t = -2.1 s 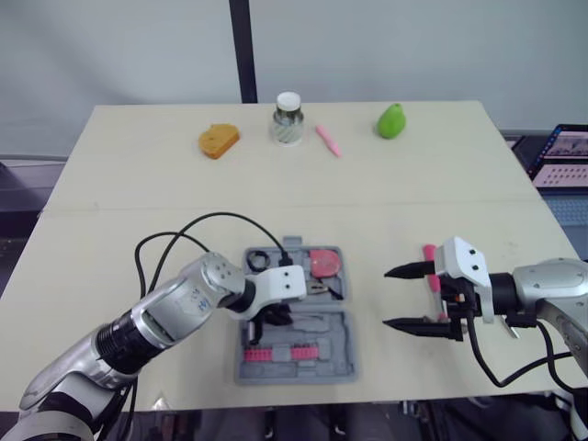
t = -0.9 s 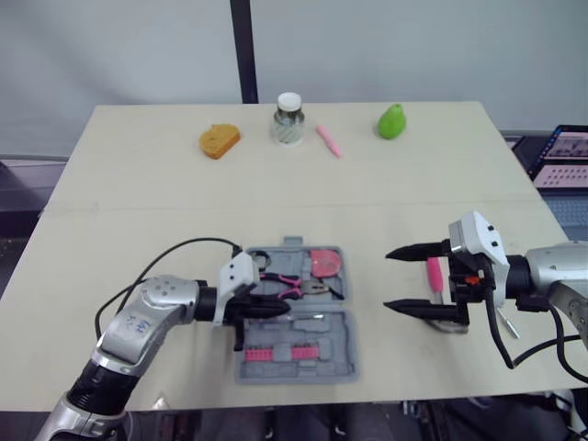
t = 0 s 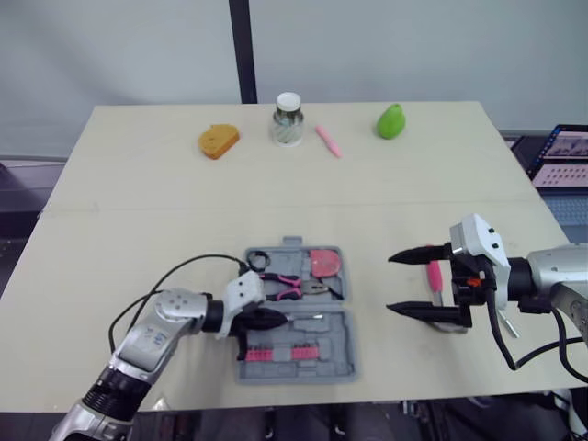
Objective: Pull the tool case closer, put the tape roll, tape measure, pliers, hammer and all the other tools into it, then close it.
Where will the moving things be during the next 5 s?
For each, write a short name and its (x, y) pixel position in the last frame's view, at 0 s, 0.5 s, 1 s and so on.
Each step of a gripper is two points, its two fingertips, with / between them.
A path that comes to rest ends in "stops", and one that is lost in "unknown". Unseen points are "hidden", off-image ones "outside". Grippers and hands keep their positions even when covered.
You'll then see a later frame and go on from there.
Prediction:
pink-handled screwdriver: (481, 290) (481, 290) (481, 290) (481, 290) (481, 290) (481, 290) (479, 288) (475, 285) (472, 282) (475, 285) (479, 287)
left gripper: (288, 318)/(288, 322) (290, 319)/(290, 322) (289, 316)/(289, 319) (290, 315)/(290, 319) (290, 316)/(290, 319) (267, 300)/(271, 309) (202, 278)/(215, 295) (95, 295)/(127, 316) (99, 294)/(132, 316) (155, 273)/(181, 303) (258, 272)/(273, 314)
right gripper: (388, 260)/(385, 306) (388, 260)/(386, 306) (388, 259)/(387, 305) (389, 258)/(387, 304) (390, 256)/(387, 302) (406, 255)/(401, 296) (453, 257)/(439, 288) (535, 271)/(506, 283) (533, 269)/(503, 282) (492, 267)/(466, 285) (463, 283)/(438, 294)

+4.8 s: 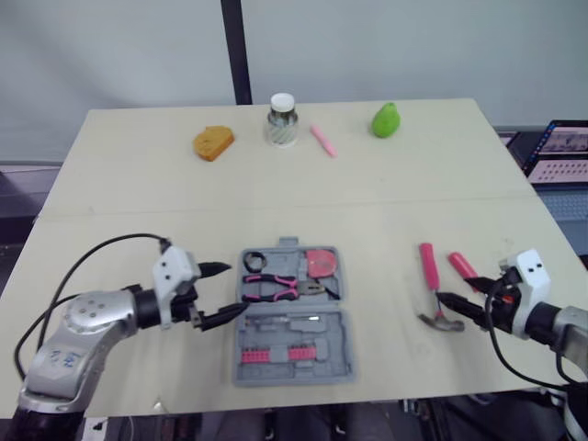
pink-handled hammer: (435, 289) (435, 289) (436, 289) (436, 289) (436, 289) (435, 289) (430, 288) (379, 282) (333, 292) (311, 315) (301, 327)
left gripper: (231, 266)/(250, 304) (298, 279)/(307, 330) (308, 281)/(315, 332) (319, 283)/(324, 335) (321, 278)/(327, 330) (323, 276)/(330, 327) (321, 276)/(328, 325) (254, 293)/(270, 339) (213, 320)/(235, 365) (203, 334)/(227, 381) (201, 337)/(226, 384)
right gripper: (463, 279)/(435, 293) (464, 289)/(442, 295) (456, 297)/(434, 302) (448, 305)/(427, 309) (440, 308)/(428, 311) (438, 309)/(429, 311) (440, 308)/(430, 311) (398, 295)/(392, 301) (362, 297)/(358, 303) (336, 312)/(334, 319) (322, 322)/(320, 329)

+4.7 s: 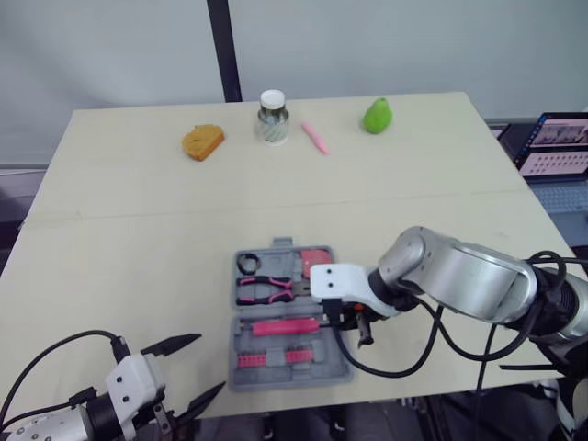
pink-handled hammer: (307, 324) (297, 329) (288, 334) (283, 337) stops
left gripper: (202, 334)/(227, 381) (201, 339)/(225, 386) (199, 344)/(223, 391) (198, 344)/(222, 392) (198, 343)/(222, 390) (198, 343)/(222, 390) (199, 339)/(222, 387) (202, 335)/(225, 382) (205, 330)/(227, 378) (209, 326)/(230, 374) (208, 326)/(229, 373)
right gripper: (328, 320)/(326, 326) (318, 324)/(316, 331) (308, 329)/(306, 335) (303, 332)/(301, 338) (300, 333)/(299, 340) (299, 327)/(301, 345) (278, 322)/(278, 332) (274, 325)/(274, 331) (276, 328)/(276, 334) (278, 332)/(278, 337) (278, 333)/(278, 338)

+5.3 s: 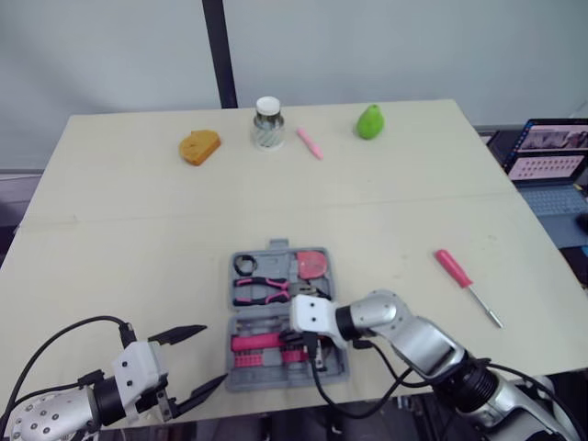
clear tester screwdriver: (274, 323) (272, 325) (272, 326) (272, 325) (277, 325) (272, 326) (271, 326) (271, 326) (279, 323) (288, 321) (292, 321)
pink-handled hammer: (283, 340) (281, 342) (282, 343) (281, 343) (287, 343) (282, 343) (281, 343) (281, 343) (289, 340) (297, 339) (300, 338)
pink-handled screwdriver: (466, 283) (461, 284) (462, 286) (463, 284) (470, 288) (465, 282) (464, 281) (463, 280) (474, 286) (486, 294) (490, 297)
left gripper: (208, 326)/(228, 373) (208, 326)/(228, 374) (209, 323)/(230, 370) (210, 313)/(231, 357) (132, 293)/(164, 320) (76, 303)/(114, 323) (97, 292)/(134, 316) (153, 275)/(184, 306) (170, 268)/(199, 300) (176, 267)/(204, 299) (214, 275)/(236, 313)
right gripper: (278, 333)/(278, 338) (277, 336)/(277, 341) (277, 337)/(277, 342) (292, 317)/(291, 322) (432, 268)/(413, 293) (515, 284)/(487, 298) (528, 275)/(499, 289) (501, 269)/(474, 286) (495, 268)/(469, 287) stops

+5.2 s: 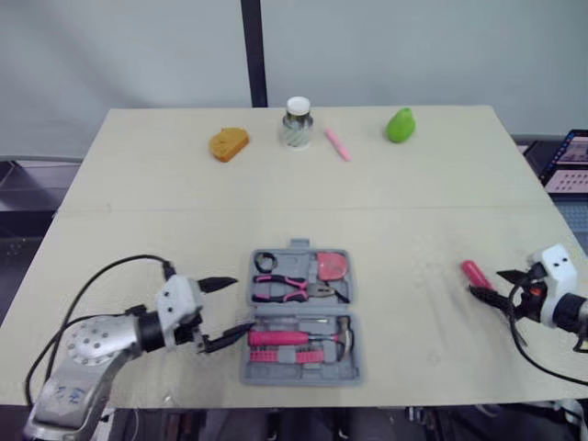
pink-handled screwdriver: (490, 297) (487, 293) (488, 294) (474, 291) (456, 286) (395, 302) (317, 331) (287, 360) (281, 368) (281, 375) (282, 374)
left gripper: (238, 279)/(255, 322) (288, 278)/(304, 329) (299, 276)/(313, 326) (282, 282)/(297, 330) (258, 291)/(275, 335) (228, 316)/(245, 362) (199, 346)/(215, 397) (193, 350)/(209, 404) (194, 352)/(209, 407) (194, 359)/(209, 415) (195, 361)/(210, 416)
right gripper: (496, 272)/(467, 287) (504, 287)/(475, 300) (497, 287)/(469, 300) (479, 285)/(459, 297) (459, 282)/(448, 293) (398, 297)/(393, 309) (320, 324)/(319, 338) (287, 354)/(286, 367) (278, 361)/(277, 373) (277, 368)/(277, 380) (277, 367)/(277, 379)

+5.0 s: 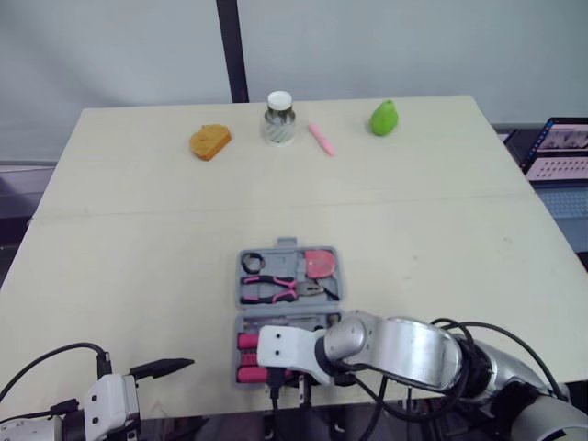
left gripper: (195, 361)/(210, 416) (195, 363)/(210, 418) (196, 362)/(211, 417) (200, 360)/(215, 414) (203, 357)/(218, 411) (206, 354)/(221, 409) (206, 353)/(221, 407) (208, 352)/(224, 406) (211, 351)/(226, 406) stops
right gripper: (277, 367)/(277, 379) (277, 364)/(276, 382) (273, 350)/(273, 390) (271, 357)/(272, 385) (270, 365)/(270, 380) (269, 371)/(269, 376) (269, 371)/(269, 376) (271, 369)/(271, 374) (272, 367)/(272, 372) stops

